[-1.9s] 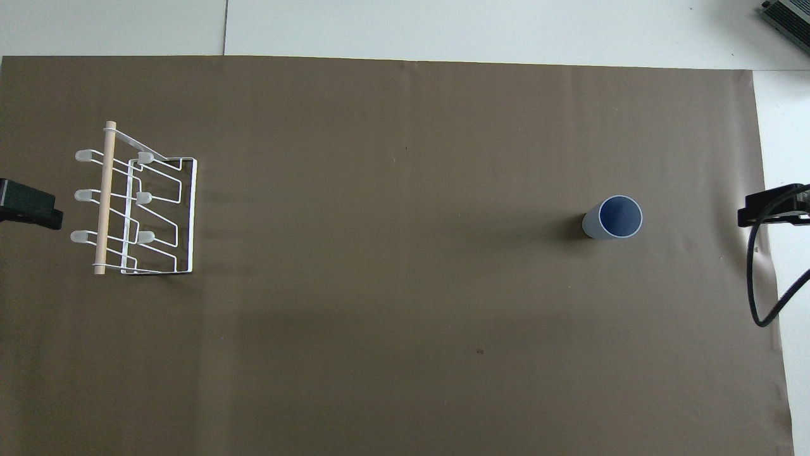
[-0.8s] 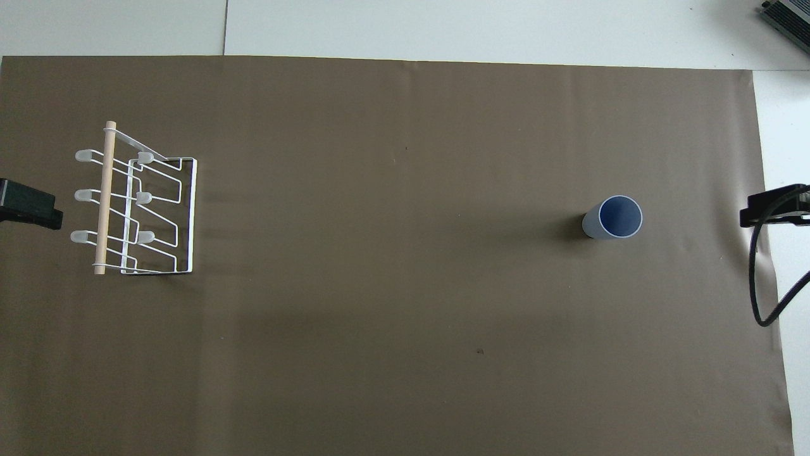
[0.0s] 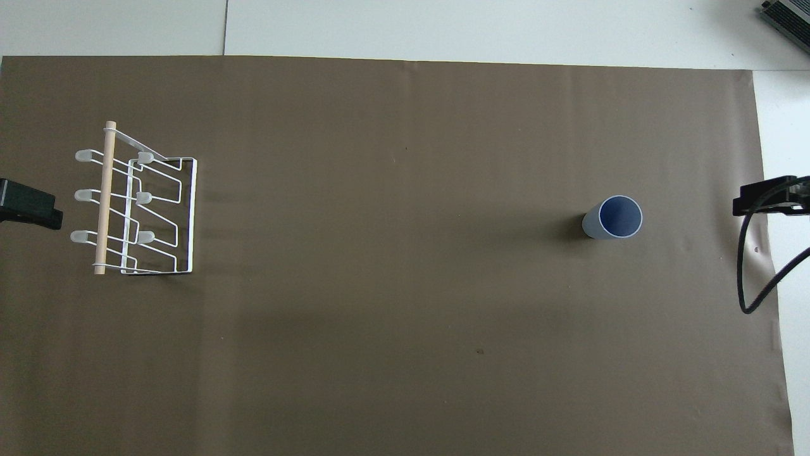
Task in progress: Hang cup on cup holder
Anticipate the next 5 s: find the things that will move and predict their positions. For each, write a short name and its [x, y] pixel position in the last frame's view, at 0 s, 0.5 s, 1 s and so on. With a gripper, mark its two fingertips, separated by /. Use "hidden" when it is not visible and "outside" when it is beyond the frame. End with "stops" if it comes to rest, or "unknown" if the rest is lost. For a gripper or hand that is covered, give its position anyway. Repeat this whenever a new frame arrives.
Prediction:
blue plastic cup: [613, 218] [613, 218] [613, 218] [613, 218] [613, 218] [612, 215] [602, 207] [577, 196] [537, 181] [501, 166] [476, 149]
robot's left gripper: [52, 219]/outside [53, 219]/outside [49, 214]/outside [57, 216]/outside [63, 228]/outside [62, 229]/outside [55, 227]/outside [55, 223]/outside [55, 220]/outside [61, 219]/outside [81, 219]/[5, 231]
robot's right gripper: outside/[739, 207] [757, 192]/[694, 188] [697, 186]/[645, 188] [665, 204]/[619, 210] [662, 206]/[616, 213] [636, 210]/[622, 211] [635, 201]/[633, 201] [611, 187]/[609, 187] [563, 180]/[562, 180] [520, 176]/[520, 176] [501, 161]/[501, 159]

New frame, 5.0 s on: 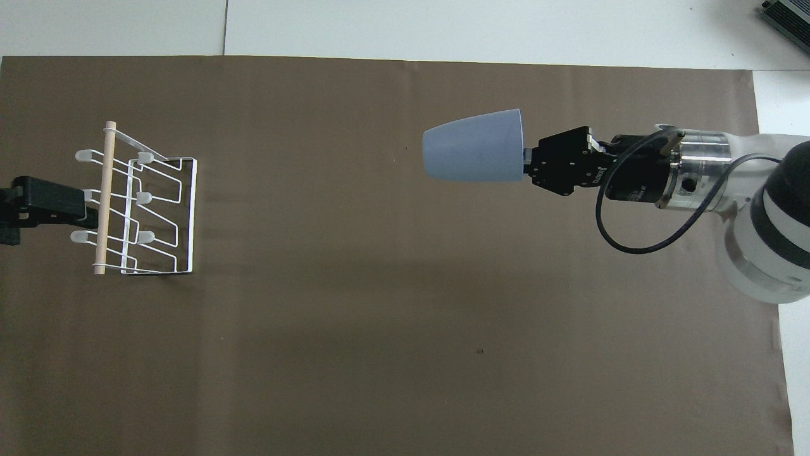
blue plastic cup: [475, 147] [400, 156] [377, 158] [363, 167] [359, 171] [359, 171] [361, 173] [362, 176] [358, 177] [331, 179] [275, 177]
robot's left gripper: [87, 218]/[13, 233] [180, 185]/[131, 242] [252, 158]/[238, 239] [271, 136]/[285, 218] [303, 139]/[322, 210] [338, 144]/[355, 213] [345, 147]/[361, 214] [347, 150]/[360, 207] [342, 151]/[354, 207] [318, 149]/[326, 205] [259, 147]/[257, 200]
robot's right gripper: [496, 161]/[496, 159] [427, 169]/[427, 168] [406, 172]/[405, 170] [389, 182]/[388, 180] [389, 184]/[388, 183] [389, 185]/[389, 183] [389, 187]/[389, 186] [390, 189]/[389, 187] [395, 193]/[391, 178] [424, 199]/[415, 173] [493, 186]/[470, 166]

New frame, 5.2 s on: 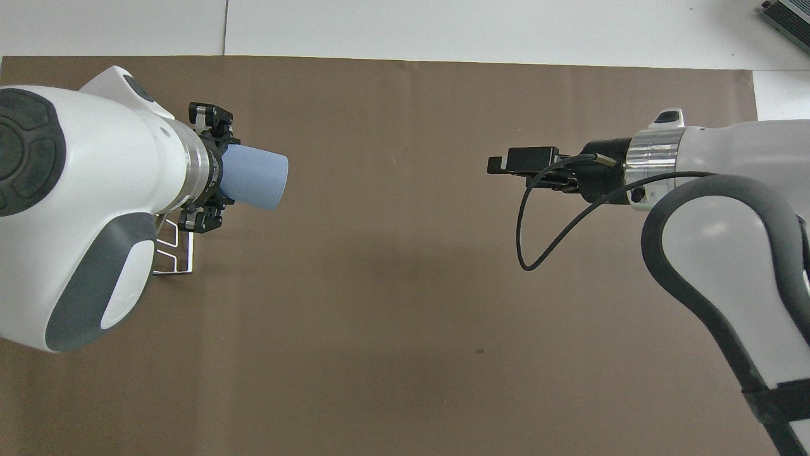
blue plastic cup: [251, 176] [170, 155] [144, 140] [134, 143] [146, 155] hidden hidden hidden [166, 167] [170, 163] hidden
robot's left gripper: [230, 142]/[226, 194] [142, 121]/[137, 172] [118, 106]/[103, 151] [108, 109]/[88, 150] [123, 122]/[101, 160] [140, 133]/[117, 169] [143, 133]/[120, 169] [143, 133]/[120, 169] [143, 133]/[120, 170] [145, 131]/[119, 170] [170, 120]/[135, 164]
robot's right gripper: [524, 179]/[490, 165] [584, 176]/[531, 177] [667, 177]/[605, 177] [755, 186]/[687, 180] [798, 214]/[725, 200] [797, 228]/[726, 213] [796, 230]/[724, 219] [796, 231]/[724, 220] [803, 232]/[732, 220] outside/[742, 213] [804, 223]/[733, 212]

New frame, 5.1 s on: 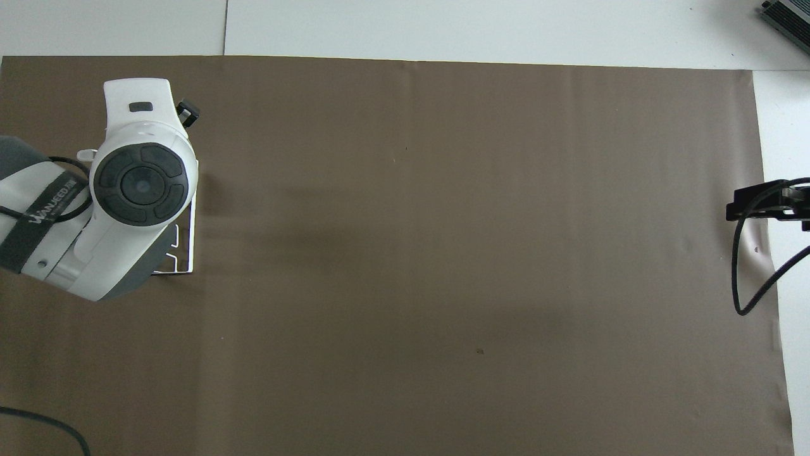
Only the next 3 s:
robot's left gripper: [174, 117]/[137, 162] [155, 158]/[93, 189] [96, 187]/[20, 189] [83, 211]/[7, 204] [66, 215]/outside [51, 225]/outside [40, 227]/outside

